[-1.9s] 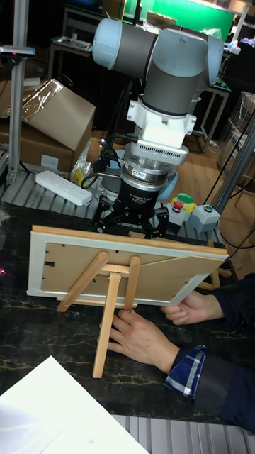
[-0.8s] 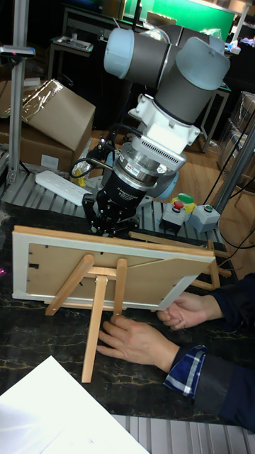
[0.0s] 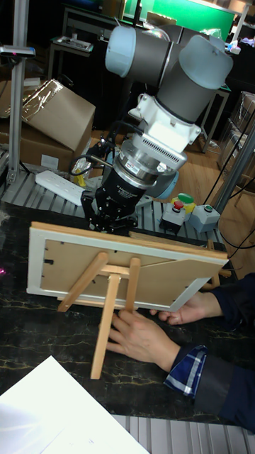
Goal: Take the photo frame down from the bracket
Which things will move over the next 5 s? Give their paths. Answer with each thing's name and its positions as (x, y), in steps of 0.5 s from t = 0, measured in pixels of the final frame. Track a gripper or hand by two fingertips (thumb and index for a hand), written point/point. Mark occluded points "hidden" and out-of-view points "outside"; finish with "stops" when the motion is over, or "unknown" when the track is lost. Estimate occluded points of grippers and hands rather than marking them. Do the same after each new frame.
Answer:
wooden photo frame: (116, 271) (121, 267) (117, 261) (104, 246) (87, 221) (83, 217) stops
small wooden tripod easel: (104, 302) (110, 297) (105, 288) (92, 271) (76, 244) (72, 240) stops
folded wooden easel: (176, 260) (176, 260) (176, 260) (176, 260) (176, 260) (176, 260) (176, 260) (176, 260) (176, 260) (193, 285) (204, 309)
black two-finger gripper: (92, 241)/(97, 243) (109, 213)/(113, 214) (128, 192)/(133, 193) (144, 180)/(147, 181) (149, 178)/(152, 177) (151, 175)/(153, 173) (150, 172)/(152, 171) (148, 170)/(150, 168) (148, 168)/(150, 166) (129, 182)/(135, 174) (108, 200)/(118, 185)
hand on the left: (133, 310)/(120, 312) (139, 306)/(124, 308) (135, 301)/(119, 301) (123, 287)/(107, 286) (107, 264)/(91, 263) (103, 262)/(90, 260) (139, 284)/(125, 283) (184, 312)/(170, 313) (212, 327)/(199, 331) (219, 327)/(203, 333) (231, 344)/(217, 352)
hand on the right: (163, 301)/(151, 312) (163, 299)/(149, 310) (163, 295)/(150, 306) (165, 286)/(153, 303) (163, 284)/(158, 298) (162, 284)/(157, 295) (173, 298)/(163, 306) (187, 316)/(172, 320) (210, 294)/(194, 276) (232, 289)/(230, 293) (233, 288)/(229, 288)

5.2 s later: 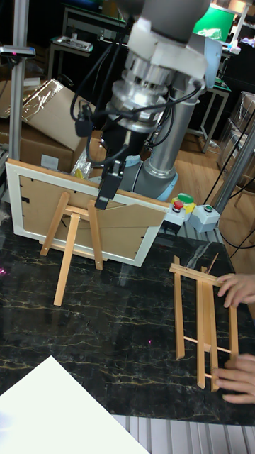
wooden photo frame: (82, 216) (82, 216) (81, 215) (81, 215) (81, 215) (80, 216) (80, 215) (89, 207) (128, 185) (156, 182) (154, 183)
folded wooden easel: (206, 318) (206, 318) (206, 318) (206, 318) (206, 318) (206, 318) (206, 318) (206, 318) (206, 318) (210, 319) (216, 321)
black two-finger gripper: (100, 208)/(111, 191) (98, 208)/(108, 191) (97, 204)/(106, 189) (91, 199)/(101, 184) (87, 203)/(96, 188) (84, 205)/(91, 193) (85, 199)/(88, 193) (92, 190)/(96, 185) (124, 166)/(127, 161) (151, 162)/(156, 158) (154, 166)/(160, 162)
hand on the left: (237, 356)/(225, 364) (233, 350)/(225, 362) (233, 351)/(225, 362) (233, 351)/(225, 362) (233, 351)/(225, 362) (233, 351)/(225, 362) (233, 351)/(225, 362) (233, 351)/(225, 362) (233, 351)/(225, 362) (237, 351)/(230, 362) (242, 352)/(239, 361)
hand on the right: (229, 288)/(218, 280) (229, 293)/(211, 277) (233, 293)/(209, 275) (233, 291)/(209, 275) (233, 288)/(209, 274) (233, 284)/(209, 274) (233, 281)/(209, 274) (233, 279)/(210, 273) (232, 277)/(210, 273) (229, 271)/(209, 273) (222, 272)/(209, 273)

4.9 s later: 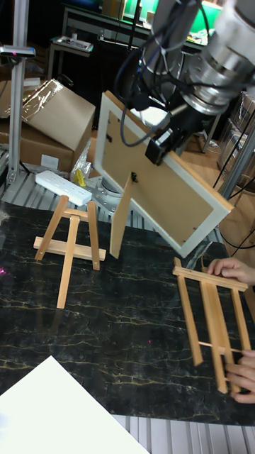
wooden photo frame: (154, 180) (156, 193) (174, 219) (191, 250) (196, 266) (193, 273) (191, 279) (194, 280) (198, 281) (201, 282) (192, 287)
folded wooden easel: (216, 320) (220, 321) (224, 322) (228, 323) (230, 323) stops
black two-finger gripper: (154, 163)/(159, 159) (157, 177)/(162, 173) (170, 203)/(176, 198) (183, 231)/(188, 226) (185, 247)/(191, 242) (180, 253)/(186, 248) (175, 259)/(182, 254) (177, 261)/(184, 256) (179, 263)/(186, 258) (182, 266)/(188, 260) (172, 278)/(178, 271)
hand on the left: (242, 352)/(239, 361) (243, 353)/(240, 361) (248, 351)/(239, 361) (250, 351)/(242, 357) (251, 351)/(245, 355) (252, 351)/(246, 355) (253, 351)/(247, 355) (253, 351)/(248, 355) (253, 351)/(248, 355) (253, 351)/(248, 355) outside
hand on the right: (222, 272)/(209, 273) (223, 272)/(211, 273) (223, 272)/(212, 273) (224, 271)/(213, 273) stops

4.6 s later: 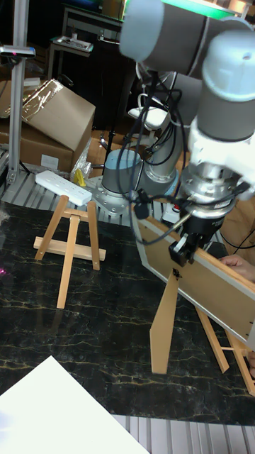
wooden photo frame: (201, 282) (189, 289) (177, 295) (174, 298) (172, 301) (168, 306) (162, 314) (154, 333) (145, 351) stops
black two-finger gripper: (182, 266)/(188, 260) (170, 281)/(175, 274) (158, 296)/(163, 288) (154, 302)/(159, 294) (153, 308)/(158, 299) (148, 312)/(154, 299) (140, 316)/(149, 301) (132, 316)/(141, 303) (123, 317)/(133, 306) (133, 297)/(141, 292) (144, 276)/(149, 277)

